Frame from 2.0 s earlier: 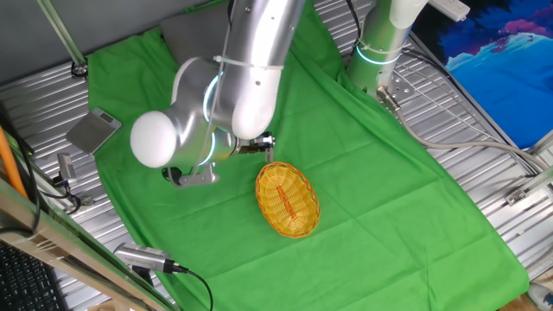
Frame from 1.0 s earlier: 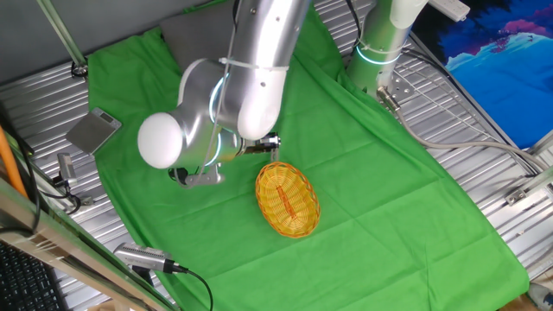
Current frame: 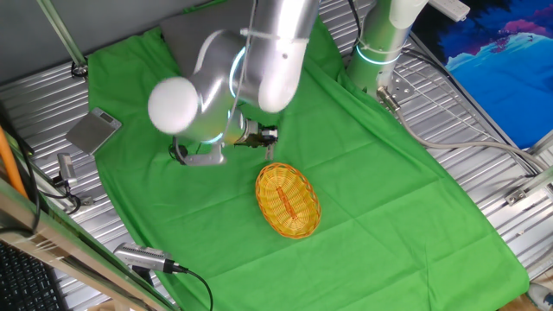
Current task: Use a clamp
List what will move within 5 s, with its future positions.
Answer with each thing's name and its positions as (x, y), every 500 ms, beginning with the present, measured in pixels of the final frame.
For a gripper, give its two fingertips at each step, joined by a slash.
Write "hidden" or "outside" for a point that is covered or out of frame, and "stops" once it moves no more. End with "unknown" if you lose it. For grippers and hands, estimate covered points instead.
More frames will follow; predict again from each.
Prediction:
gray clothespin clamp: (270, 150) (267, 149) (264, 155) (263, 155) (265, 152) (268, 151) (273, 151) (278, 150) (283, 149) stops
gripper: (272, 142)/(268, 142) (269, 143)/(265, 143) (265, 147)/(261, 147) (264, 148)/(261, 148) (266, 145)/(263, 145) (269, 142)/(265, 143) (275, 142)/(272, 142) (279, 142)/(275, 142) (284, 142)/(280, 142) stops

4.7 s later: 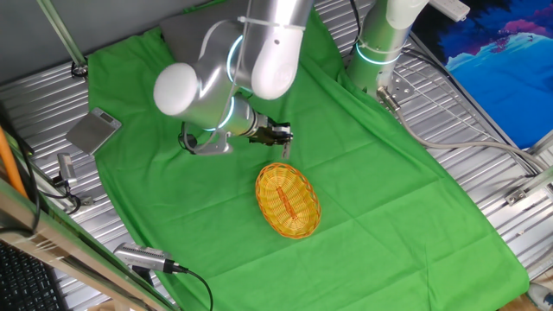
gray clothespin clamp: (287, 148) (285, 149) (284, 150) (285, 148) (282, 147) (277, 148) (276, 148) (276, 147) (274, 149) stops
gripper: (288, 141)/(284, 141) (287, 143)/(283, 144) (286, 144)/(282, 144) (287, 142)/(283, 142) (284, 140)/(280, 141) (280, 141)/(276, 141) (279, 142)/(275, 142) (278, 142)/(274, 142) (277, 144)/(273, 144) stops

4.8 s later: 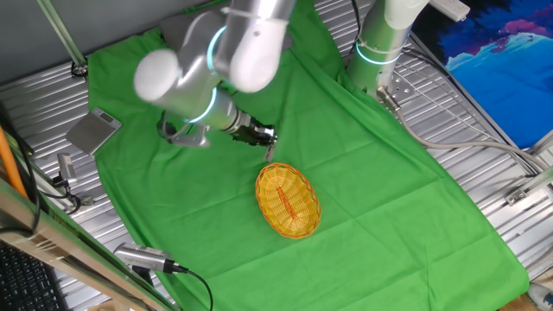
gray clothespin clamp: (270, 151) (272, 150) (273, 150) (273, 150) (276, 151) (280, 152) (279, 156) (276, 160) (275, 165) (273, 170) (272, 176)
oval wicker basket: (288, 200) (288, 200) (288, 200) (288, 200) (288, 200) (288, 201) (289, 203) (291, 206) (294, 208) (297, 208) (301, 206)
gripper: (273, 144)/(270, 144) (275, 142)/(271, 142) (275, 142)/(271, 142) (275, 142)/(272, 142) (279, 142)/(275, 142) (282, 144)/(279, 144) (281, 148)/(278, 147) (279, 153)/(275, 152) (278, 156)/(274, 156) (276, 162)/(273, 161) (275, 167)/(271, 166)

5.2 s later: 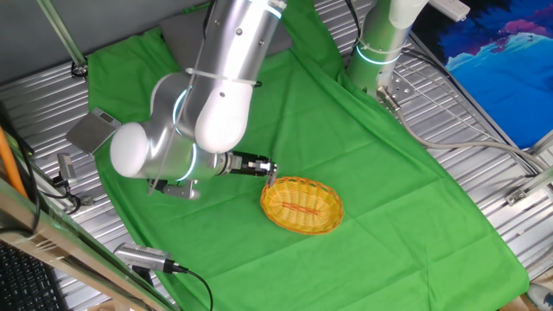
gripper: (275, 168)/(272, 167) (275, 172)/(271, 172) (275, 175)/(272, 175) (275, 176)/(272, 176) (275, 176)/(272, 176) (278, 176)/(270, 175) (283, 176)/(261, 175) (278, 166)/(252, 167) (256, 156)/(239, 158) (245, 150)/(235, 152) (241, 148)/(241, 148)

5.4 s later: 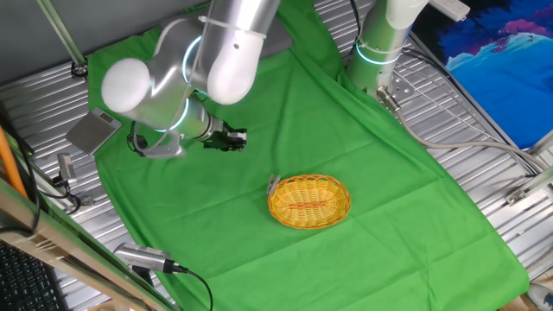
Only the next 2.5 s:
gripper: (241, 148)/(241, 148) (241, 148)/(241, 148) (240, 149)/(240, 149) (239, 149)/(239, 149) (230, 140)/(230, 140) (217, 125)/(217, 125)

